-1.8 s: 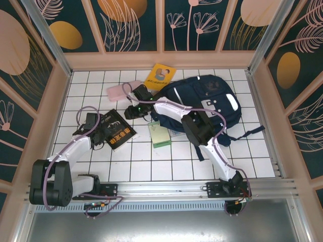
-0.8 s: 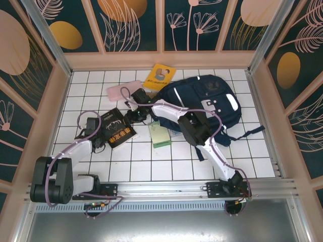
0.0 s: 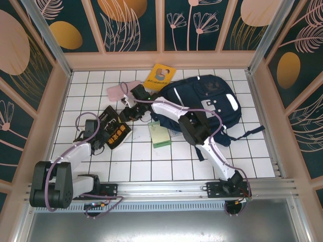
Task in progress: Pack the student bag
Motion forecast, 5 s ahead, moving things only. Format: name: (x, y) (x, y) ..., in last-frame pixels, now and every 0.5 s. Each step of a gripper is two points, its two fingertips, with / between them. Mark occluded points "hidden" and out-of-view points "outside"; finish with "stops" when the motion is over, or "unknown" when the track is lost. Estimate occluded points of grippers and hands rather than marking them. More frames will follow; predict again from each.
black book: (111, 128) (115, 125) (131, 106) (142, 87) (142, 82) (141, 80) (141, 79) (140, 88) stops
robot's left gripper: (103, 139)/(106, 136) (106, 141)/(110, 136) (107, 120)/(116, 108) (123, 96)/(126, 87) (128, 92)/(129, 84) (131, 85)/(130, 79) (131, 83)/(130, 82) (130, 88)/(131, 87) stops
robot's right gripper: (119, 122)/(123, 122) (123, 133)/(124, 133) (136, 105)/(138, 105) (147, 91)/(148, 92) (146, 89)/(147, 90) (145, 86)/(146, 87) (145, 87)/(147, 88) (166, 89)/(170, 91) (167, 104)/(173, 104) (171, 106)/(177, 105) (174, 105)/(175, 104)

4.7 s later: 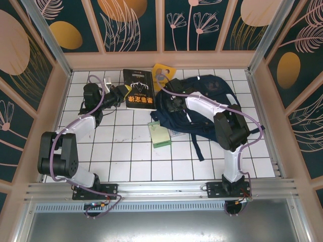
black book: (139, 90) (140, 89) (159, 96) hidden hidden hidden hidden hidden hidden hidden hidden
yellow book: (159, 78) (159, 78) (159, 78) (159, 78) (159, 78) (159, 78) (159, 78) (159, 78) (159, 79) (159, 79) (153, 84)
navy backpack: (197, 107) (198, 106) (200, 100) (199, 100) (198, 100) (199, 101) (202, 104) (207, 107) stops
brown glasses case: hidden hidden hidden hidden (146, 98) (146, 98) hidden (146, 98) (146, 99) (145, 99) (146, 109)
robot's left gripper: (130, 90)/(130, 89) (131, 90)/(131, 88) (150, 95)/(150, 94) (179, 89)/(179, 87) (194, 94)/(196, 92) (182, 96)/(193, 88) (157, 91)/(169, 85) (143, 90)/(154, 85) (156, 76)/(161, 74) (148, 83)/(152, 81) (143, 96)/(146, 94)
robot's right gripper: (172, 107)/(176, 107) (178, 97)/(178, 97) (191, 76)/(192, 76) (190, 75)/(190, 76) (190, 75)/(190, 75) (193, 76)/(194, 77) (197, 86)/(197, 86) (198, 90)/(198, 90) (194, 93)/(194, 93) (185, 105)/(186, 105) (179, 99)/(185, 100)

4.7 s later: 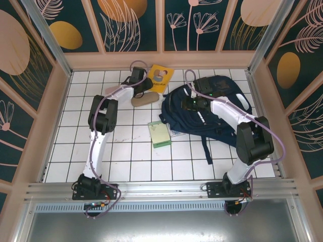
yellow book: (158, 79) (150, 88) (147, 90) (147, 90) (147, 90) (147, 91) (146, 91) (149, 90) (149, 89) (147, 91) (145, 86)
pink pencil case: (123, 92) (118, 93) (117, 94) (117, 94) (116, 93) (116, 93) (116, 93) (116, 92) (115, 92) stops
brown glasses case: (145, 99) (146, 115) (146, 122) stops
robot's left gripper: (146, 85)/(149, 84) (142, 103)/(145, 101) (140, 113)/(145, 110) (135, 99)/(141, 95) (131, 101)/(137, 96) (133, 99)/(140, 94) (135, 99)/(139, 94) (139, 96)/(141, 91) (139, 95)/(142, 90) (139, 100)/(140, 99) (139, 93)/(140, 92)
robot's right gripper: (184, 105)/(188, 106) (172, 94)/(178, 95) (154, 97)/(160, 97) (151, 85)/(160, 86) (154, 87)/(162, 88) (152, 90)/(158, 91) (152, 90)/(157, 91) (153, 90)/(158, 90) (153, 90)/(158, 91) (150, 91)/(156, 92) (157, 87)/(165, 87)

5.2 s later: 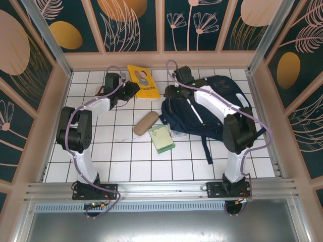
yellow book: (144, 82) (142, 76) (142, 78) (162, 83) (189, 90) (204, 94) (208, 97) hidden hidden hidden hidden
navy backpack: (208, 108) (208, 108) (207, 108) (207, 103) (208, 101) (208, 101) (208, 101) (207, 102) (204, 103) (201, 104) (201, 106)
robot's left gripper: (138, 89)/(139, 88) (136, 83)/(137, 82) (136, 85)/(137, 84) (156, 89)/(157, 88) (183, 95)/(184, 94) (204, 97)/(205, 96) (199, 103)/(208, 97) (173, 98)/(184, 93) (153, 104)/(164, 100) (140, 108)/(150, 105) (140, 110)/(149, 108)
robot's right gripper: (168, 94)/(177, 94) (182, 110)/(187, 110) (186, 99)/(186, 99) (202, 76)/(202, 76) (203, 74)/(204, 74) (203, 74)/(203, 74) (204, 74)/(204, 74) (204, 77)/(205, 78) (207, 78)/(207, 78) (200, 81)/(200, 81) (193, 84)/(197, 85)

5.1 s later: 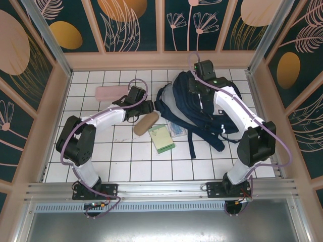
navy backpack: (201, 107) (202, 108) (204, 108) (207, 107) (214, 106) (213, 106) stops
brown glasses case: (146, 123) (146, 123) (146, 123) (146, 123) (146, 123) (140, 125) (136, 126) (135, 129) (135, 131) (126, 135) (120, 138)
ruler set in clear pouch: (174, 121) (174, 121) (174, 120) (174, 118) (174, 118) (164, 117) (154, 115) (150, 114) stops
robot's left gripper: (140, 109)/(150, 107) (134, 107)/(143, 104) (132, 111)/(141, 108) (148, 111)/(154, 109) (172, 111)/(175, 111) (158, 111)/(159, 111) (142, 110)/(147, 108) (139, 114)/(144, 110) (149, 119)/(154, 114) (143, 122)/(147, 117) (134, 122)/(139, 117)
robot's right gripper: (191, 85)/(197, 86) (165, 104)/(173, 102) (165, 109)/(169, 108) (176, 97)/(176, 97) (182, 93)/(183, 93) (180, 96)/(180, 96) (172, 100)/(177, 99) (155, 106)/(160, 105) (157, 109)/(162, 108) (156, 110)/(161, 109) (154, 113)/(159, 113)

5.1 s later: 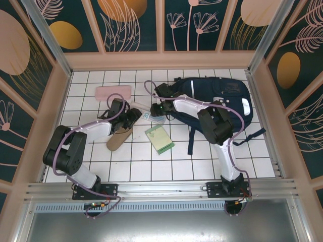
green notepad: (159, 139) (157, 142) (156, 143) (155, 145) stops
ruler set in clear pouch: (149, 113) (146, 115) (145, 115) (145, 115) (144, 114) (144, 110) (144, 108) (144, 105) (144, 104) (147, 99) (168, 95)
robot's left gripper: (136, 120)/(140, 115) (138, 120)/(142, 114) (138, 122)/(142, 116) (139, 120)/(143, 115) (140, 119)/(142, 117) (142, 113)/(142, 113) (141, 111)/(141, 111) (141, 108)/(141, 108) (142, 107)/(142, 107) (144, 102)/(144, 102) (162, 90)/(162, 90)
robot's right gripper: (154, 113)/(159, 112) (150, 116)/(155, 116) (151, 112)/(156, 111) (150, 114)/(154, 113) (149, 116)/(153, 116) (158, 106)/(165, 105) (174, 97)/(181, 97) (181, 93)/(189, 94) (182, 98)/(188, 98) (184, 97)/(184, 97) (192, 82)/(192, 82)

